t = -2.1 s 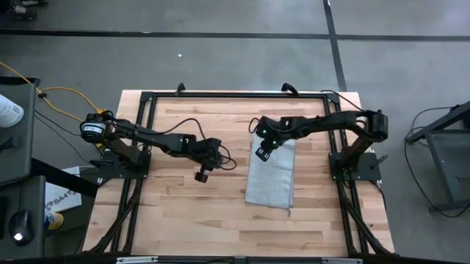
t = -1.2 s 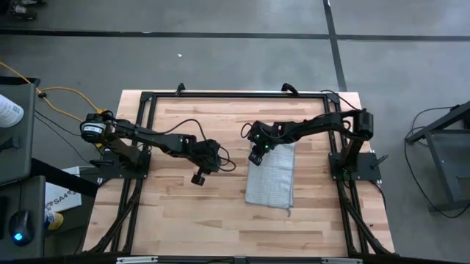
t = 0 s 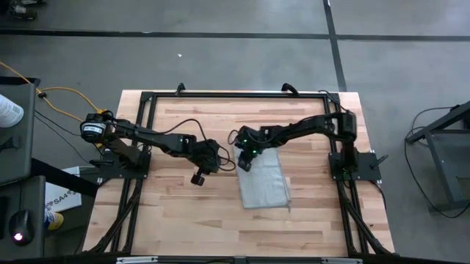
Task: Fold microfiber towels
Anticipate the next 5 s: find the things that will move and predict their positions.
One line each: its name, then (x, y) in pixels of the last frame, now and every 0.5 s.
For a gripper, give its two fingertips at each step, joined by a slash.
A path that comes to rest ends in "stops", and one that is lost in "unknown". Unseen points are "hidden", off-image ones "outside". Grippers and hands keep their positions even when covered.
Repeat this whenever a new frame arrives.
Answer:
robot's left gripper: (217, 171)/(217, 173) (217, 172)/(216, 174) (219, 169)/(218, 171) (227, 136)/(227, 138) (228, 134)/(228, 135) (229, 133)/(230, 134) (235, 128)/(235, 129) (234, 124)/(235, 125) (233, 127)/(234, 129) (236, 127)/(237, 130) (237, 126)/(238, 130)
robot's right gripper: (242, 159)/(242, 159) (237, 153)/(237, 153) (236, 142)/(236, 142) (259, 124)/(259, 124) (266, 125)/(266, 125) (269, 125)/(270, 122) stops

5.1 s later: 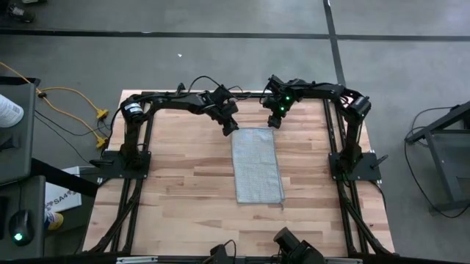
robot's left gripper: (236, 125)/(238, 128) (235, 123)/(236, 127) (234, 124)/(236, 128) (232, 126)/(234, 129) (231, 124)/(233, 127) (232, 127)/(234, 130) (233, 129)/(235, 132) (233, 129)/(234, 131) (234, 130)/(234, 130) (235, 140)/(235, 140) (233, 153)/(233, 153)
robot's right gripper: (269, 126)/(271, 122) (269, 127)/(271, 123) (268, 132)/(270, 128) (271, 131)/(272, 128) (270, 131)/(272, 129) (269, 133)/(270, 130) (269, 133)/(270, 130) (271, 131)/(271, 131) (271, 131)/(271, 131) (275, 132)/(275, 132) (274, 147)/(274, 147)

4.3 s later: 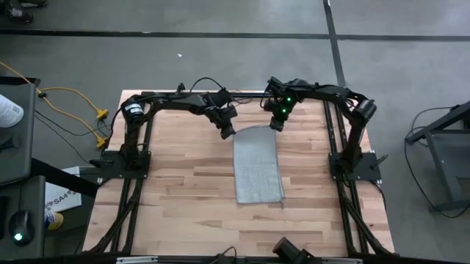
light blue microfiber towel: (257, 165) (257, 169) (258, 172) (258, 175) (259, 177) (259, 180) (260, 182) stops
robot's left gripper: (235, 133)/(235, 133) (235, 151)/(235, 151) (230, 155)/(230, 155) (236, 160)/(236, 160) (239, 165)/(239, 165) (239, 177)/(239, 177) (238, 187)/(238, 187) (238, 189)/(238, 191) (239, 188)/(238, 193) (239, 183)/(238, 188) (230, 169)/(230, 174)
robot's right gripper: (273, 129)/(273, 128) (274, 141)/(274, 141) (275, 153)/(275, 153) (281, 158)/(281, 158) (280, 169)/(280, 169) (279, 181)/(279, 181) (280, 187)/(280, 187) (281, 192)/(281, 191) (282, 196)/(283, 192) (277, 191)/(278, 186) (279, 180)/(281, 177)

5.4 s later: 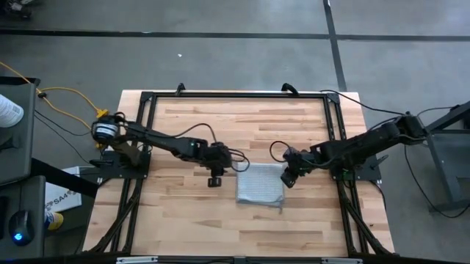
robot's left gripper: (227, 167)/(227, 171) (224, 169)/(223, 173) (226, 174)/(225, 178) (225, 173)/(224, 177) (227, 172)/(225, 176) (228, 171)/(227, 175) (232, 179)/(232, 179) (236, 181)/(236, 181) (239, 177)/(239, 177) stops
robot's right gripper: (282, 175)/(285, 172) (283, 180)/(286, 178) (282, 185)/(285, 184) (279, 187)/(282, 186) (269, 192)/(271, 190) (266, 190)/(267, 190) (269, 189)/(269, 189) (270, 192)/(270, 192) (271, 192)/(271, 192) stops

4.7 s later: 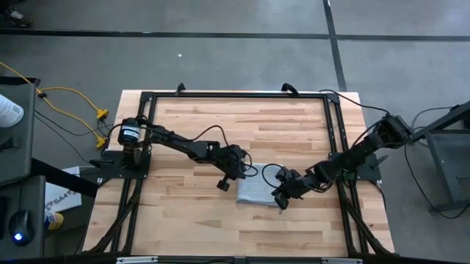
light blue microfiber towel: (261, 184) (260, 184) (258, 184) (256, 181) (254, 178) stops
robot's left gripper: (245, 178)/(245, 178) (241, 176)/(241, 176) (238, 178)/(238, 178) (237, 185)/(237, 185) (235, 186)/(235, 186) (234, 189)/(234, 189) (236, 191)/(236, 191) (238, 191)/(238, 191) (240, 193)/(240, 193) (242, 194)/(242, 194) (245, 195)/(245, 195)
robot's right gripper: (272, 194)/(272, 194) (275, 193)/(275, 193) (274, 193)/(274, 193) (272, 184)/(272, 184) (269, 174)/(269, 174) (268, 166)/(268, 166) (263, 159)/(263, 159) (262, 172)/(262, 172) (262, 170)/(262, 170) (262, 166)/(262, 166) (266, 169)/(266, 169)

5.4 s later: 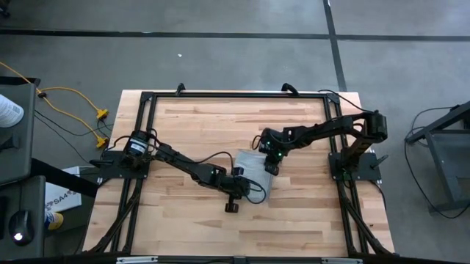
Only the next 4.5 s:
robot's left gripper: (246, 196)/(246, 196) (247, 195)/(247, 195) (246, 194)/(246, 194) (247, 194)/(247, 194) (247, 194)/(247, 194) (243, 193)/(243, 193) (240, 192)/(240, 193) (243, 183)/(243, 183) (230, 162)/(229, 163) (228, 153)/(227, 154)
robot's right gripper: (265, 164)/(265, 164) (262, 162)/(262, 162) (266, 178)/(266, 178) (263, 177)/(263, 177) (261, 166)/(261, 166) (264, 175)/(264, 174) (262, 172)/(262, 172) (260, 156)/(260, 156) (266, 151)/(266, 151) (267, 146)/(267, 146)

